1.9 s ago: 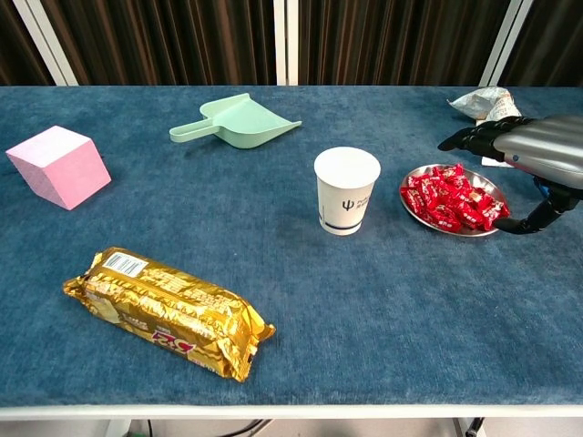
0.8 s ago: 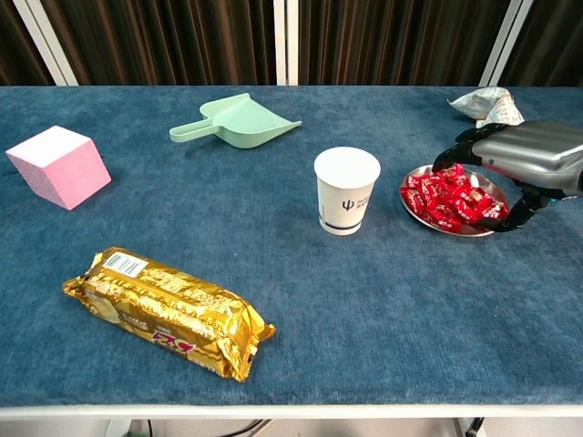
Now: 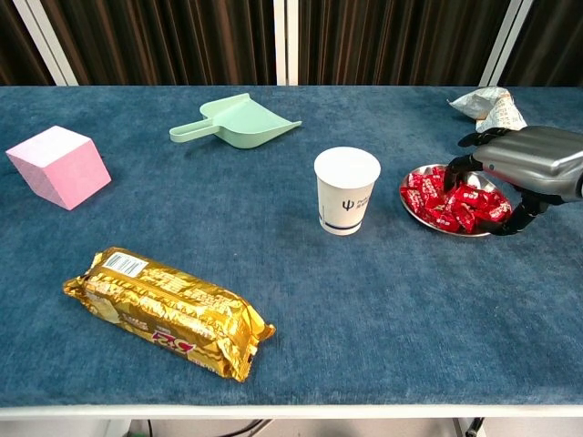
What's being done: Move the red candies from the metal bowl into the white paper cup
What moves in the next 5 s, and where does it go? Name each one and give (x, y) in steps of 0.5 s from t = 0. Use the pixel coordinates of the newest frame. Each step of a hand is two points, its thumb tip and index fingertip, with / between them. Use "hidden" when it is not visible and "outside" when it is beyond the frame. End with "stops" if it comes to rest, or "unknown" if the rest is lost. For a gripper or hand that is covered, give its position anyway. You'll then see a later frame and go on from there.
red wrapped candy: (470, 195) (477, 195) (489, 196) (491, 194) (491, 186) (491, 158) (428, 115) (366, 120) hidden hidden hidden
red wrapped candy: (465, 217) (468, 217) (480, 217) (489, 217) (497, 215) stops
red wrapped candy: (497, 212) (503, 213) (519, 219) (528, 212) (519, 210) stops
red wrapped candy: (462, 206) (466, 208) (474, 208) stops
five-fingered robot hand: (476, 223)/(447, 189) (475, 223)/(454, 200) (473, 214)/(467, 203) (468, 208)/(463, 199) (463, 198)/(459, 190) (461, 169)/(458, 162) (398, 130)/(395, 123) (340, 135)/(338, 128) (327, 138)/(309, 125) (428, 150)/(393, 116) (477, 183)/(449, 153)

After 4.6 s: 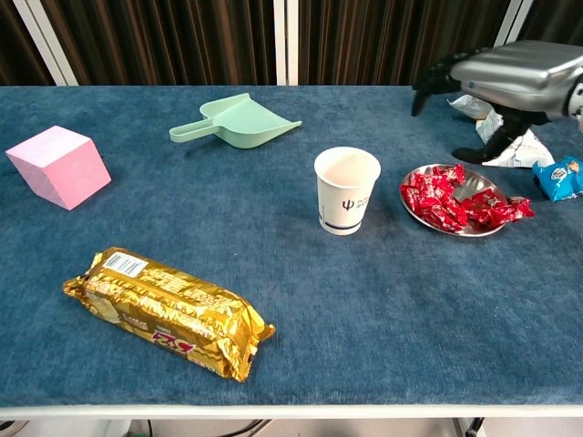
red wrapped candy: (497, 214) (497, 213) (497, 209) (496, 179) (399, 160) (341, 148) hidden hidden hidden hidden hidden
five-fingered robot hand: (454, 153)/(415, 114) (482, 191)/(458, 163) (504, 217)/(492, 200) (493, 188)/(486, 170) (397, 168)/(390, 150) (373, 149)/(352, 117) (492, 165)/(455, 119) (546, 203)/(517, 169) (538, 220)/(516, 193) (528, 218)/(516, 199) (534, 208)/(526, 194)

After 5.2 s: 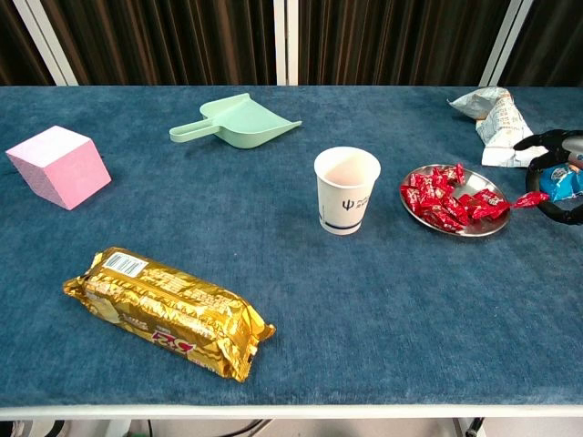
red wrapped candy: (530, 199) (512, 124) (399, 131) (350, 162) hidden hidden hidden hidden hidden hidden hidden
red wrapped candy: (442, 218) (442, 218) (442, 218) (442, 218) (442, 218) (443, 218) (445, 206) (446, 174) (363, 143) (346, 184) (346, 184)
five-fingered robot hand: (539, 204)/(532, 191) (521, 128)/(515, 114) (411, 129)/(397, 113) (385, 154)/(357, 126) (432, 186)/(400, 148) (455, 225)/(433, 202) (449, 214)/(438, 199) (444, 172)/(440, 162) (358, 140)/(354, 130) (402, 135)/(371, 99) (448, 185)/(423, 157)

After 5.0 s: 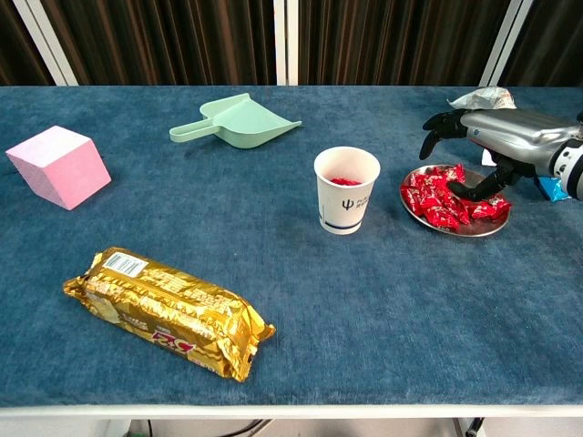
red wrapped candy: (428, 194) (427, 196) (424, 197) (411, 178) (362, 143) (356, 175) stops
red wrapped candy: (475, 207) (475, 207) (475, 207) (475, 207) (475, 207) (475, 207) (475, 207) (475, 207) (475, 207) (461, 189) (387, 156)
five-fingered robot hand: (448, 185)/(423, 157) (437, 192)/(422, 178) (434, 193)/(430, 179) (420, 171)/(417, 158) (371, 136)/(367, 123) (375, 130)/(342, 61) (477, 186)/(451, 157) (491, 210)/(468, 190) (483, 214)/(464, 196) (467, 197)/(453, 180) (396, 164)/(381, 146)

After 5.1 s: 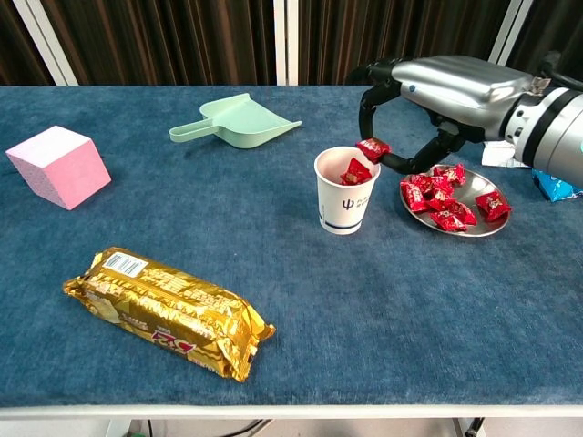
red wrapped candy: (373, 149) (355, 175) (352, 180) stops
red wrapped candy: (462, 213) (462, 213) (462, 213) (465, 213) (475, 208) (471, 182) (399, 145) (357, 168) stops
five-fingered robot hand: (382, 157)/(367, 139) (419, 170)/(381, 108) (470, 209)/(446, 181) (476, 225)/(455, 201) (473, 218)/(462, 202) (459, 193)/(457, 179) (391, 156)/(379, 126) (383, 178)/(335, 93) (456, 200)/(422, 155) (457, 224)/(440, 200) (451, 219)/(445, 202)

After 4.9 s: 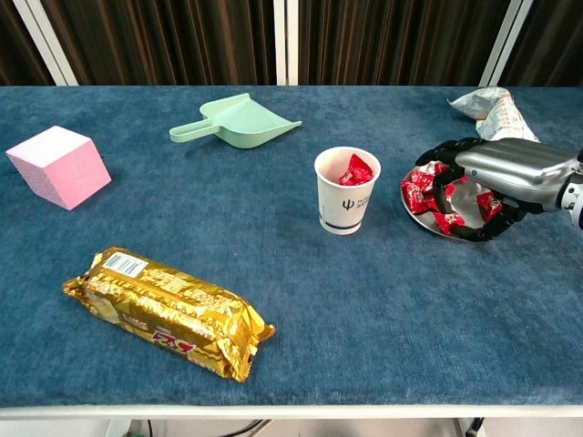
red wrapped candy: (448, 222) (413, 172) (354, 154) (341, 174) stops
red wrapped candy: (438, 200) (439, 201) (439, 201) (439, 201) (439, 201) (439, 201) (447, 194) (417, 159) (361, 144) (352, 155) (348, 160)
five-fingered robot hand: (452, 229)/(445, 212) (413, 181)/(407, 162) (381, 154)/(367, 128) (434, 153)/(404, 114) (454, 198)/(429, 174) (449, 212)/(428, 190) (447, 203)/(436, 189) (415, 169)/(404, 157) (372, 151)/(358, 134) (419, 152)/(392, 114) (460, 168)/(430, 127)

